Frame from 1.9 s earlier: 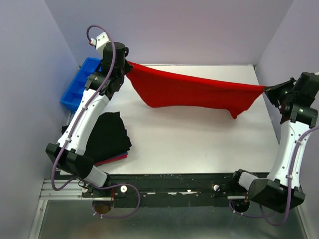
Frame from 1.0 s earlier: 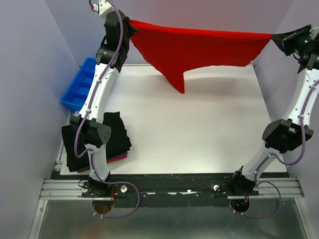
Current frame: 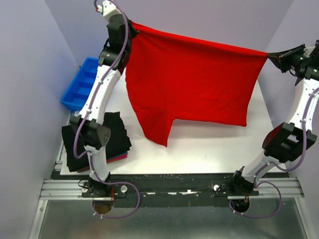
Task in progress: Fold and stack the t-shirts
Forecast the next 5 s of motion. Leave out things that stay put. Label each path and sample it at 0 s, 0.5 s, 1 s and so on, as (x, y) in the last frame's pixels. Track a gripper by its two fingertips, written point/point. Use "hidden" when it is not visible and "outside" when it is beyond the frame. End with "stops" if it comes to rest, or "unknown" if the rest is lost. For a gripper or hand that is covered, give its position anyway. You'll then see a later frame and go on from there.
red t-shirt: (188, 81) (193, 60) (184, 86) (180, 104) (181, 112) (181, 115) stops
robot's left gripper: (126, 21)/(126, 21) (121, 10)/(121, 10) (128, 78)/(128, 78) (126, 107)/(126, 107) (128, 130)/(128, 130) (125, 140)/(131, 136) (124, 128)/(136, 123) (129, 114)/(147, 109) (136, 97)/(154, 93) (147, 92)/(159, 95) (151, 99)/(166, 99)
robot's right gripper: (268, 54)/(268, 54) (277, 36)/(277, 36) (249, 86)/(249, 86) (242, 117)/(242, 117) (245, 138)/(245, 138) (247, 137)/(250, 144) (246, 127)/(250, 132) (237, 116)/(241, 120) (235, 108)/(240, 113) stops

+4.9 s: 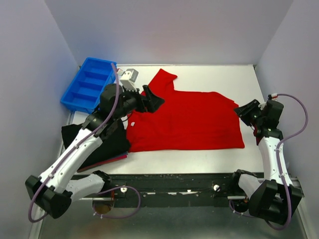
robot's left gripper: (150, 98)/(164, 99) (148, 92)/(164, 90) (142, 77)/(157, 73) (141, 84)/(153, 78) (142, 84)/(153, 77) (144, 83)/(153, 77) (149, 83)/(154, 80) (151, 83)/(151, 83) (149, 82)/(149, 82) (145, 84)/(150, 82) (144, 77)/(153, 73)
robot's right gripper: (234, 109)/(239, 113) (235, 109)/(239, 113) (235, 100)/(239, 105) (228, 99)/(233, 104) (230, 97)/(234, 102) (227, 95)/(233, 99) (223, 99)/(227, 102) (225, 101)/(225, 101) (221, 110)/(221, 110) (224, 108)/(229, 111) (224, 103)/(229, 107)

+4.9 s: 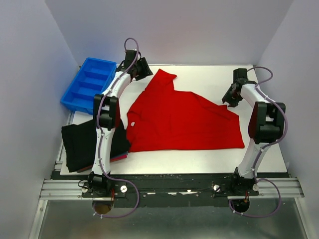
red t-shirt: (179, 118) (179, 118) (179, 118) (180, 118) (181, 117) (181, 117) (182, 119) (184, 120) (184, 123) (184, 125) (184, 127)
robot's left gripper: (144, 77)/(152, 73) (145, 81)/(154, 76) (149, 81)/(156, 77) (154, 80)/(155, 79) (152, 81)/(152, 81) (152, 76)/(152, 76) (152, 81)/(152, 81) (148, 85)/(148, 85) (150, 91)/(150, 91) (145, 99)/(145, 99) (143, 108)/(143, 108)
robot's right gripper: (224, 102)/(229, 106) (226, 106)/(226, 106) (230, 102)/(230, 102) (234, 95)/(234, 95) (237, 93)/(237, 93) (237, 91)/(237, 91) (238, 96)/(238, 96) (240, 93)/(240, 93) (242, 97)/(242, 97) (242, 101)/(242, 101) (242, 106)/(242, 106)

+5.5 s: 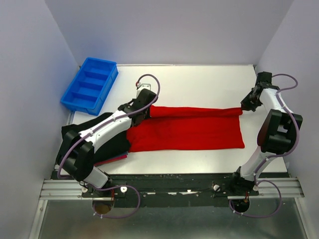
robot's left gripper: (144, 113)/(144, 113) (144, 130)/(144, 130) (144, 125)/(150, 125) (139, 108)/(148, 107) (130, 105)/(139, 103) (132, 106)/(135, 105) stops
robot's right gripper: (243, 109)/(243, 109) (241, 118)/(242, 118) (245, 113)/(247, 115) (204, 111)/(208, 113) (172, 99)/(176, 101) (158, 99)/(163, 100) (152, 104)/(156, 104) (152, 106)/(154, 106) (153, 109)/(153, 109) (160, 114)/(160, 114) (172, 134)/(172, 134)

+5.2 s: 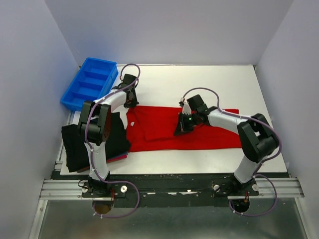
robot's left gripper: (133, 106)/(133, 106) (133, 106)/(133, 106) (127, 105)/(137, 102) (135, 113)/(144, 110) (129, 120)/(139, 116) (129, 127)/(138, 123) (139, 136)/(147, 134) (146, 135)/(152, 134) (152, 131)/(152, 131) (152, 129)/(152, 129) (152, 127)/(152, 127)
robot's right gripper: (174, 135)/(174, 135) (178, 135)/(179, 135) (176, 135)/(179, 135) (162, 142)/(164, 141) (155, 138)/(157, 137) (149, 132)/(152, 131) (162, 137)/(165, 135) (168, 140)/(171, 139) (167, 140)/(170, 139) (160, 139)/(163, 138) (155, 140)/(158, 138)

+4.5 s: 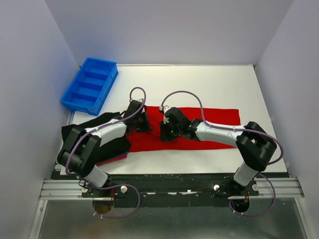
robot's left gripper: (152, 129)/(152, 129) (152, 127)/(152, 127) (152, 127)/(152, 127) (152, 127)/(152, 127) (152, 127)/(152, 127) (149, 128)/(155, 126) (145, 138)/(152, 136) (145, 141)/(151, 139) (144, 144)/(150, 142) (146, 146)/(151, 144) (150, 145)/(151, 145)
robot's right gripper: (160, 139)/(163, 138) (155, 140)/(158, 138) (154, 139)/(157, 138) (156, 137)/(157, 137) (157, 135)/(157, 135) (157, 138)/(157, 138) (161, 139)/(166, 137) (173, 140)/(177, 140) (174, 143)/(178, 143) (177, 143)/(177, 143) (177, 140)/(177, 140)

